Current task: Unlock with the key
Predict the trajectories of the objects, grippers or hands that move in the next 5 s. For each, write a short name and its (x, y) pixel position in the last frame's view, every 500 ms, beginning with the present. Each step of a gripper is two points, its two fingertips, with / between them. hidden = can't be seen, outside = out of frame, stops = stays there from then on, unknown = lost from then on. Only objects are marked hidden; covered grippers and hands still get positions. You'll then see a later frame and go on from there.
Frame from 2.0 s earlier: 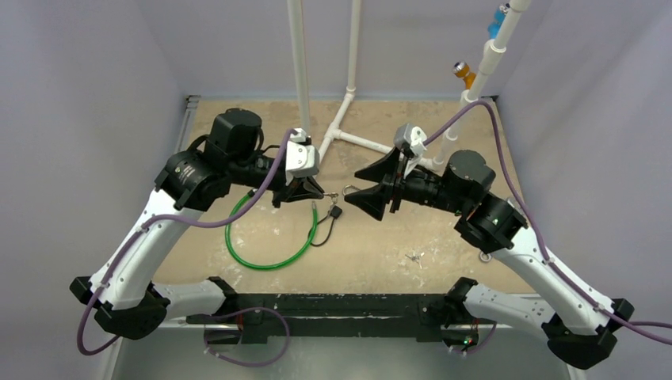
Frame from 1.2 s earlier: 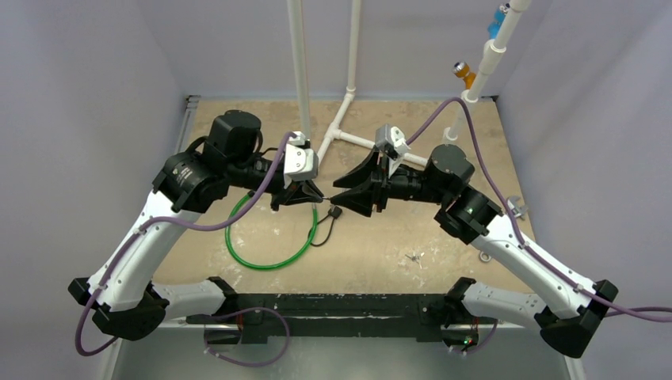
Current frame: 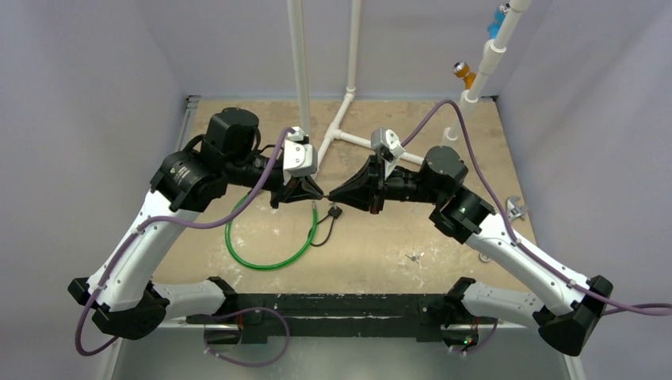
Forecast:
small keys on a ring: (331, 199) (333, 200) (344, 200) (374, 200) (408, 196) (425, 196) (432, 192) stops
brass padlock: hidden hidden (361, 198) (361, 198) (361, 198) (361, 198) (361, 199) (355, 205) (345, 216) stops
robot's left gripper: (323, 195)/(323, 196) (326, 192)/(326, 195) (324, 169)/(325, 209) (339, 167)/(336, 204) (363, 175)/(355, 200) (375, 185)/(364, 209) (377, 193)/(366, 216) (367, 210)/(358, 224) (365, 211)/(352, 236) (360, 206)/(344, 229) (360, 211)/(344, 233)
robot's right gripper: (329, 195)/(329, 193) (333, 198)/(334, 196) (346, 198)/(346, 197) (377, 196)/(378, 195) (410, 191)/(411, 190) (427, 186)/(428, 185) (433, 186)/(434, 185) stops

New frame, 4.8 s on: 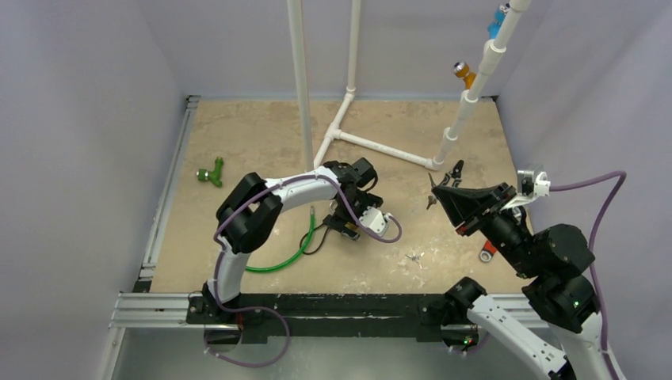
small keys on a ring: (432, 191) (432, 190) (430, 187) (433, 185) (427, 182) (383, 187) (358, 188) (349, 182) (342, 176) (334, 170) (331, 169)
brass padlock: (345, 218) (345, 217) (345, 215) hidden hidden (306, 170) (303, 165) (296, 155) (294, 147) stops
robot's left gripper: (361, 211)/(344, 234) (358, 215)/(347, 229) (360, 213)/(350, 225) (366, 192)/(356, 207) (349, 178)/(342, 197) (318, 160)/(317, 182) (314, 164)/(310, 182) (306, 151)/(303, 169) (303, 138)/(301, 156) stops
robot's right gripper: (435, 184)/(436, 183) (434, 182)/(435, 182) (431, 180)/(433, 179) (435, 177)/(436, 176) (428, 175)/(429, 174) (383, 177)/(384, 175) (355, 182)/(356, 181) (349, 175)/(350, 173) (339, 169)/(339, 168) (334, 165)/(335, 164) (332, 162)/(332, 161)

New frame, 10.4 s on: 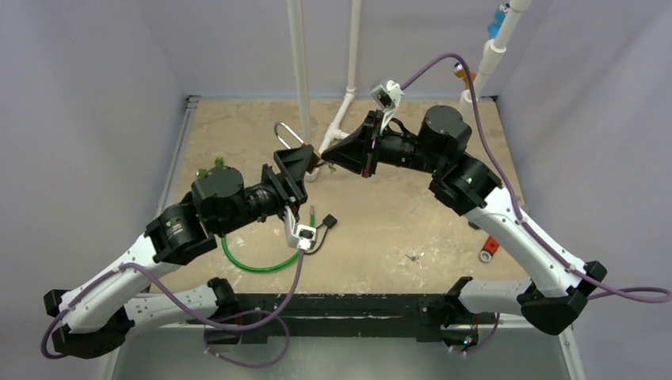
small keys on a ring: (327, 163) (332, 174) (346, 190) (360, 171) (353, 158) (344, 157) (339, 157) (338, 157) stops
robot's right gripper: (322, 153)/(323, 152) (330, 165)/(330, 164) (341, 181)/(342, 180) (364, 153)/(365, 152) (355, 143)/(356, 141) (342, 143)/(342, 142) (337, 143)/(338, 142) (336, 143)/(337, 142) (337, 140)/(337, 139) (333, 140)/(334, 139) (329, 141)/(330, 140)

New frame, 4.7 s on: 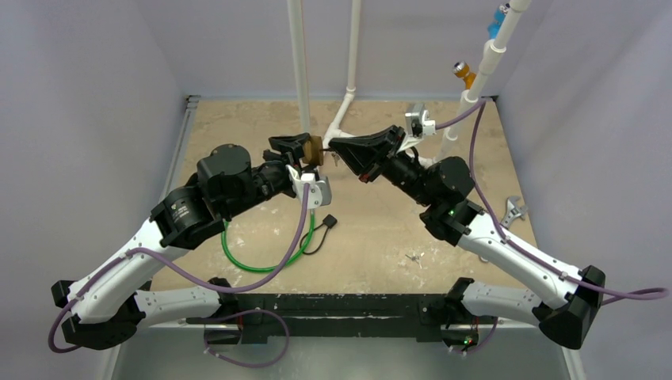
small keys on a ring: (332, 154) (333, 157) (335, 163) (337, 165) stops
robot's right gripper: (330, 141)/(331, 140) (332, 144)/(332, 142) (334, 148)/(335, 147) (336, 151)/(336, 150) (338, 154)/(339, 152) (339, 155)/(339, 154) (339, 155)/(339, 153) stops

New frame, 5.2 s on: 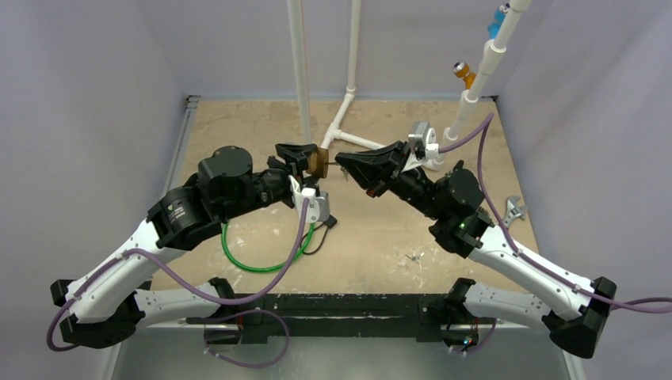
small keys on a ring: (340, 168) (336, 167) (332, 169) (335, 175) (349, 185) (353, 186) (350, 186) (346, 193) (338, 209) (333, 215) (330, 209)
brass padlock: (311, 162) (310, 159) (309, 153) (311, 158) (308, 188) (323, 203) (323, 196) (315, 186) (302, 177) stops
robot's left gripper: (317, 148)/(320, 172) (318, 148)/(321, 171) (313, 143)/(317, 166) (322, 138)/(326, 163) (316, 183)/(314, 204) (330, 204)/(326, 220) (330, 203)/(327, 218) (324, 177)/(317, 193) (309, 175)/(303, 192) (317, 179)/(306, 192) (312, 183)/(300, 194)
robot's right gripper: (338, 154)/(339, 152) (337, 154)/(338, 153) (331, 155)/(331, 154) (326, 170)/(327, 168) (349, 178)/(350, 177) (353, 182)/(353, 181) (352, 184)/(353, 182) (339, 186)/(340, 184) (336, 208)/(336, 206) (333, 211)/(333, 210) (328, 206)/(328, 205)

